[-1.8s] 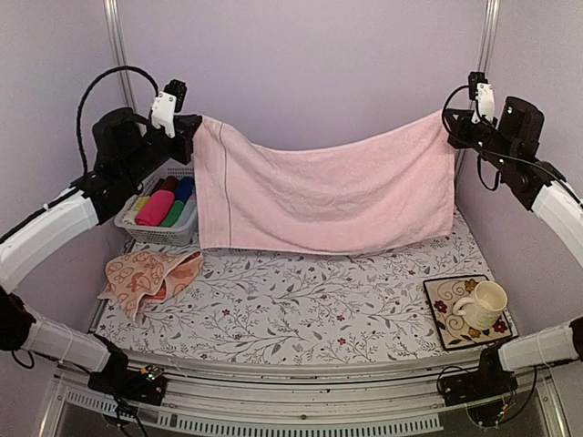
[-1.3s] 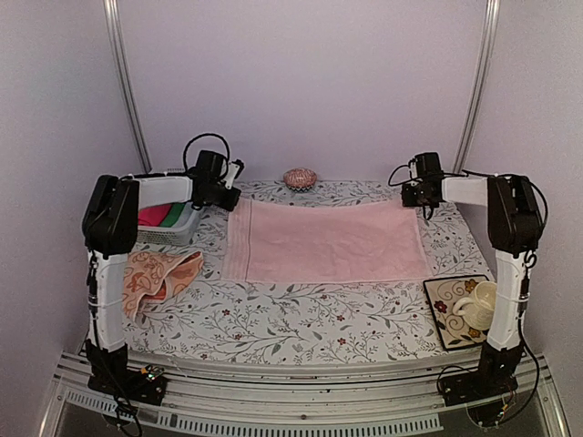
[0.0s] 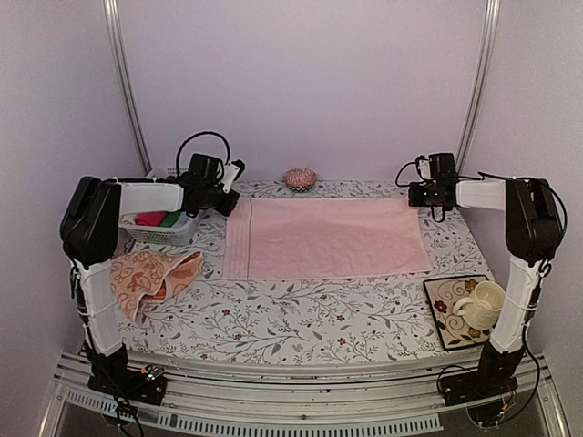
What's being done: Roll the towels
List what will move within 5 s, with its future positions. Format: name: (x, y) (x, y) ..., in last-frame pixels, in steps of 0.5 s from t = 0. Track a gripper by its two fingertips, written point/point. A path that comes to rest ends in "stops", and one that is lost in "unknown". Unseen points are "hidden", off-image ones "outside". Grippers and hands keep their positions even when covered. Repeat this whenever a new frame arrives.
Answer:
pink towel: (325, 239) (325, 242) (325, 246) (325, 248) (325, 250) (325, 254) stops
robot's left gripper: (234, 198)/(234, 199) (228, 210)/(228, 211) (227, 215)/(228, 215) (227, 214)/(227, 214) (227, 221)/(227, 222) (224, 233)/(225, 233) (228, 240)/(228, 241) (227, 249)/(227, 250) (222, 252)/(229, 257) (221, 255)/(230, 262) (214, 256)/(229, 266)
robot's right gripper: (414, 195)/(414, 195) (418, 199)/(418, 199) (424, 206)/(424, 206) (424, 207)/(424, 207) (425, 220)/(425, 220) (426, 230)/(426, 230) (425, 236)/(426, 236) (424, 245)/(425, 245) (422, 252)/(425, 252) (422, 256)/(427, 256) (425, 255)/(432, 255)

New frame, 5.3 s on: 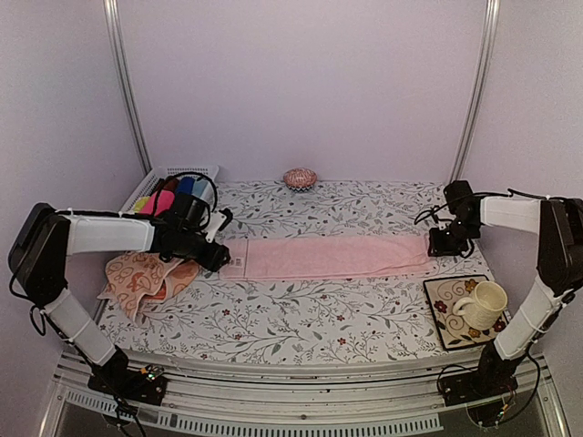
robot's left gripper: (212, 248)/(230, 260) (212, 236)/(233, 249) (219, 236)/(241, 247) (229, 243)/(248, 253) (230, 245)/(250, 257) (228, 253)/(248, 266) (229, 245)/(251, 259) stops
robot's right gripper: (430, 253)/(440, 253) (436, 239)/(448, 240) (423, 243)/(433, 245) (422, 241)/(427, 242) (424, 240)/(425, 240) (423, 235)/(427, 236) (422, 247)/(434, 251) (424, 253)/(433, 256) (421, 252)/(429, 255) (424, 253)/(425, 253) (429, 253)/(429, 253)

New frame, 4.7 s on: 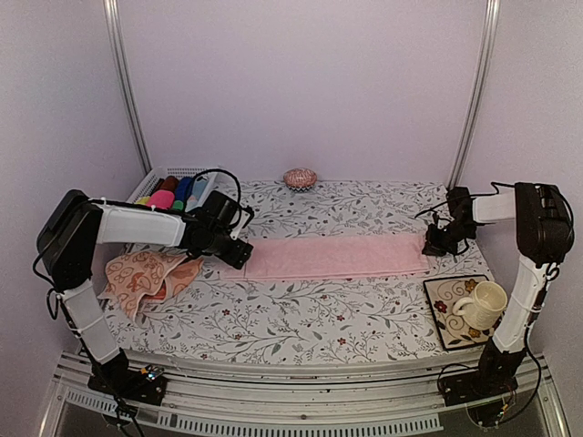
pink towel: (325, 257) (340, 256) (357, 253) (338, 255) (325, 254) (318, 254) stops
robot's left gripper: (226, 243)/(249, 257) (227, 240)/(250, 255) (226, 237)/(250, 251) (216, 238)/(242, 252) (206, 238)/(233, 250) (202, 242)/(229, 255) (201, 244)/(228, 257) (200, 244)/(228, 257) (201, 245)/(228, 257) (200, 245)/(227, 258) (232, 209)/(259, 217)
robot's right gripper: (425, 253)/(425, 253) (442, 245)/(442, 245) (448, 222)/(449, 222) (384, 219)/(385, 219) (328, 216)/(329, 216) (304, 222)/(305, 222) (293, 224)/(294, 224) (285, 233)/(285, 232) (282, 242)/(283, 242) (267, 245)/(277, 243) (297, 231)/(308, 230)

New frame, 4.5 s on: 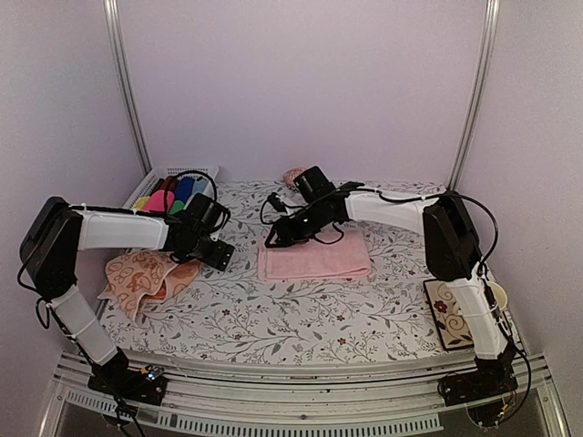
robot's left gripper: (200, 245)/(227, 258) (227, 214)/(254, 222) (263, 219)/(284, 222) (263, 228)/(281, 231) (262, 230)/(277, 231) (266, 239)/(273, 239) (266, 239)/(271, 239) (267, 236)/(272, 236) (265, 235)/(267, 235) (260, 226)/(265, 226) (273, 222)/(280, 223)
robot's right gripper: (267, 245)/(277, 244) (292, 231)/(303, 229) (357, 217)/(372, 217) (358, 219)/(373, 220) (358, 219)/(373, 220) (358, 220)/(373, 220) (357, 221)/(373, 221) (357, 222)/(373, 222) (357, 222)/(373, 223) (355, 225)/(371, 226) (350, 234)/(363, 235)

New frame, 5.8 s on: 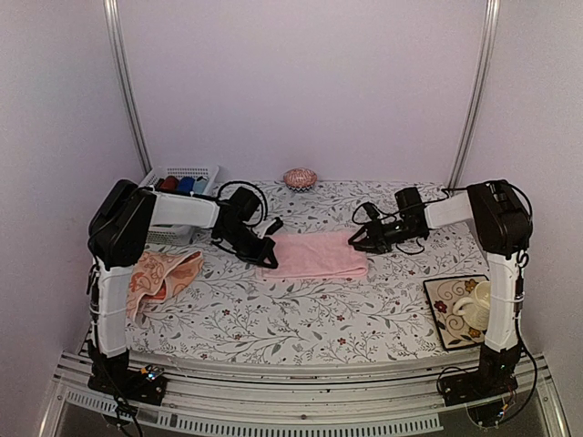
pink towel: (312, 256) (312, 257) (312, 258) (312, 257) (312, 257) (312, 257) (314, 257) (328, 244) (329, 241) (321, 246) (318, 248)
robot's left gripper: (276, 267)/(276, 267) (276, 267)/(276, 267) (275, 267)/(275, 267) (272, 263)/(278, 264) (258, 237)/(281, 243) (259, 263)/(280, 267) (265, 277)/(286, 281) (283, 238)/(306, 244) (268, 232)/(293, 237) (255, 217)/(281, 223) (298, 220)/(316, 226)
robot's right gripper: (350, 243)/(355, 248) (355, 256)/(360, 261) (350, 266)/(356, 271) (350, 267)/(356, 272) (342, 199)/(359, 201) (349, 202)/(371, 201) (351, 200)/(373, 200) (351, 221)/(372, 221) (350, 250)/(372, 253) (329, 277)/(352, 276) (350, 251)/(370, 251)

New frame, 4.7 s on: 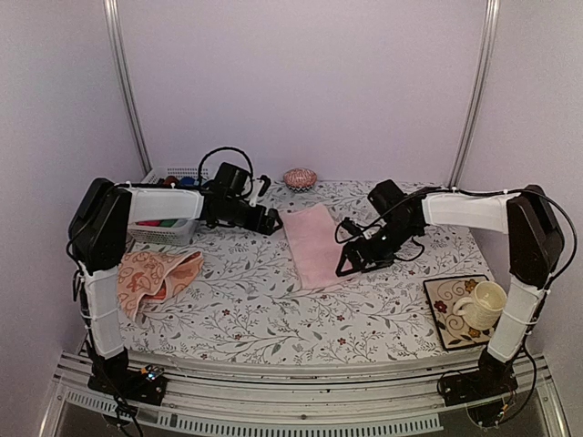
pink towel: (318, 248) (318, 248) (319, 249) (319, 249) (319, 249) (319, 249) (319, 249) (317, 249) (312, 251) (308, 253) (306, 253)
robot's left gripper: (257, 219)/(282, 226) (322, 241)/(333, 245) (309, 283)/(317, 286) (308, 282)/(316, 287) (294, 247)/(313, 273) (313, 268)/(317, 294) (309, 277)/(310, 295) (309, 291)/(309, 291) (297, 289)/(297, 289) (285, 289)/(285, 289) (281, 284)/(281, 284)
robot's right gripper: (339, 273)/(362, 271) (338, 250)/(354, 254) (339, 260)/(348, 270) (341, 263)/(352, 275) (360, 208)/(380, 203) (372, 209)/(397, 201) (373, 206)/(398, 198) (366, 226)/(386, 208) (360, 269)/(362, 229) (343, 305)/(337, 266) (328, 306)/(326, 275)

